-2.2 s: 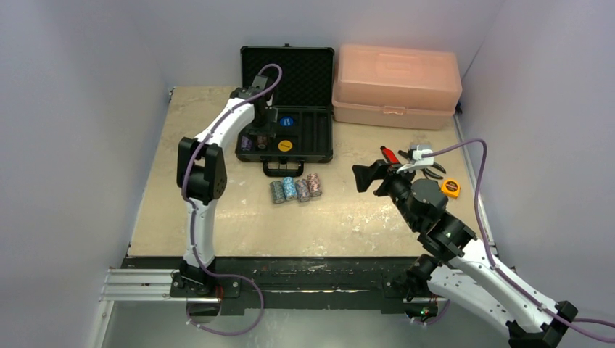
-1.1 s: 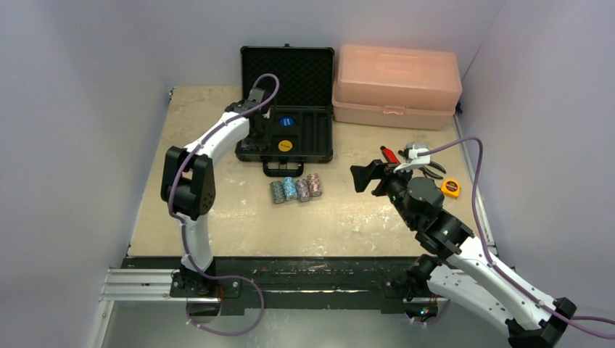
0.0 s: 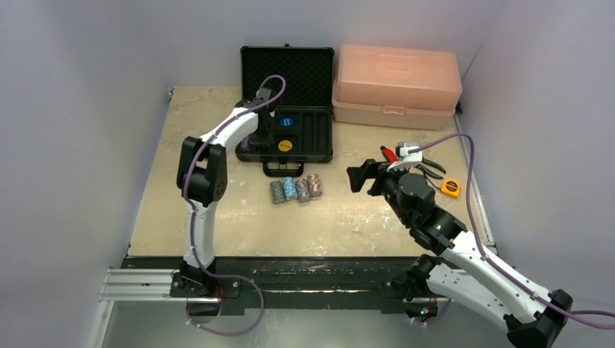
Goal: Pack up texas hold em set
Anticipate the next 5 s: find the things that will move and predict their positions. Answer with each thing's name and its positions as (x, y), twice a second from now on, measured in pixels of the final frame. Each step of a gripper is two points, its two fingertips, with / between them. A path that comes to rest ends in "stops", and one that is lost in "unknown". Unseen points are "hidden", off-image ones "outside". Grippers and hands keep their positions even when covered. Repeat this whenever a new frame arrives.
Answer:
robot's left gripper: (263, 148)/(264, 148) (260, 145)/(265, 145) (249, 128)/(268, 128) (234, 132)/(262, 129) (210, 148)/(242, 144) (222, 165)/(250, 164) stops
robot's right gripper: (348, 168)/(375, 166) (347, 168)/(374, 166) (348, 168)/(374, 166) (346, 169)/(372, 167) (333, 173)/(359, 168) (314, 174)/(338, 169) (307, 181)/(327, 176) (308, 187)/(325, 184) (308, 187)/(323, 185) stops

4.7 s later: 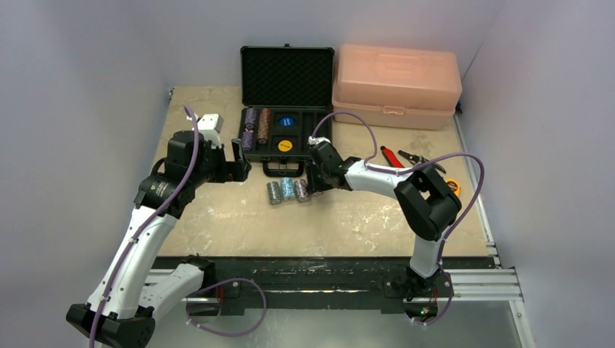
red and white chip stack: (315, 186) (316, 186) (318, 186) (319, 183) (317, 173) (309, 150) (308, 141) (308, 133) (308, 125) stops
robot's right gripper: (310, 188)/(320, 186) (311, 189)/(321, 187) (312, 189)/(322, 187) (313, 186)/(323, 184) (311, 178)/(321, 176) (300, 151)/(311, 150) (297, 134)/(308, 134) (306, 120)/(316, 121) (304, 124)/(314, 125) (304, 121)/(314, 122) (299, 116)/(317, 118)

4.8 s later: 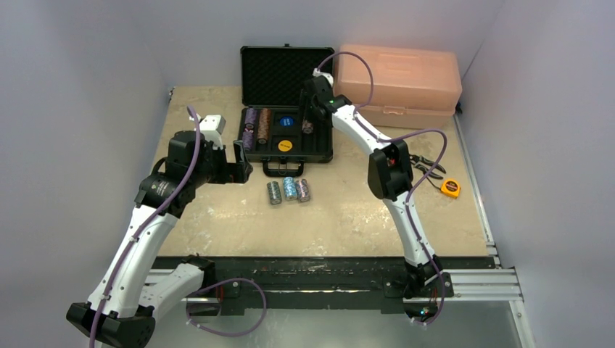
robot's right gripper: (301, 117)/(317, 119) (300, 117)/(318, 119) (305, 122)/(312, 123) (304, 125)/(308, 126) (303, 131)/(306, 131) (301, 125)/(303, 125) (297, 125)/(302, 125) (288, 114)/(303, 114) (289, 123)/(306, 121) (308, 137)/(328, 135) (305, 160)/(330, 158)

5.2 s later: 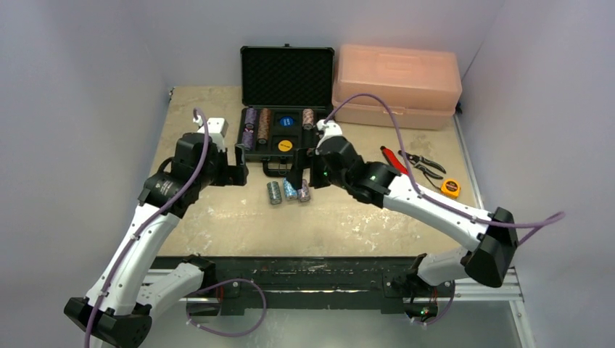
green chip stack: (274, 192) (274, 192) (274, 192) (274, 192) (273, 193) (272, 193) (272, 193) (272, 194) (273, 191) (274, 178) (282, 163)
robot's left gripper: (218, 169)/(247, 171) (200, 169)/(232, 167) (194, 168)/(226, 165) (196, 169)/(227, 166) (198, 169)/(230, 166) stops
robot's right gripper: (287, 177)/(313, 173) (249, 193)/(275, 186) (253, 202)/(277, 196) (257, 193)/(277, 188) (262, 194)/(280, 189) (264, 194)/(278, 190) (265, 197)/(277, 194) (266, 197)/(276, 195) (263, 195)/(274, 192) (260, 184)/(271, 181) (283, 159)/(294, 158)

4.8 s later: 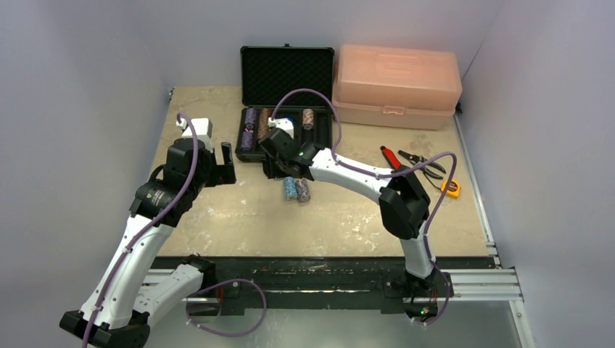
green chip stack: (276, 169) (294, 150) (312, 131) (329, 115) (327, 123) stops
robot's right gripper: (271, 170)/(283, 168) (300, 125)/(312, 124) (311, 115)/(322, 114) (324, 114)/(334, 113) (322, 125)/(332, 124) (318, 123)/(328, 123) (317, 122)/(327, 123) (314, 120)/(329, 121) (321, 121)/(333, 123) (323, 127)/(328, 127) (321, 134)/(324, 135)

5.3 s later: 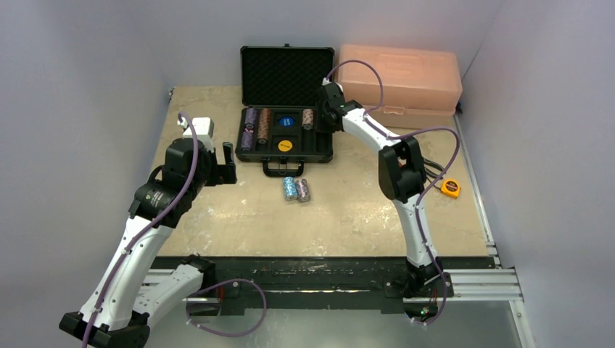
robot's left gripper: (203, 167)/(234, 166) (203, 167)/(234, 166) (203, 167)/(235, 166) (208, 167)/(238, 168) (215, 170)/(245, 172) (215, 183)/(244, 185) stops
robot's right gripper: (319, 129)/(322, 129) (319, 129)/(322, 129) (316, 128)/(328, 129) (325, 109)/(349, 111) (336, 144)/(359, 145) (301, 198)/(322, 191) (280, 219)/(302, 212) (280, 221)/(303, 216) (283, 219)/(306, 215) (292, 192)/(313, 190) (296, 196)/(313, 194)

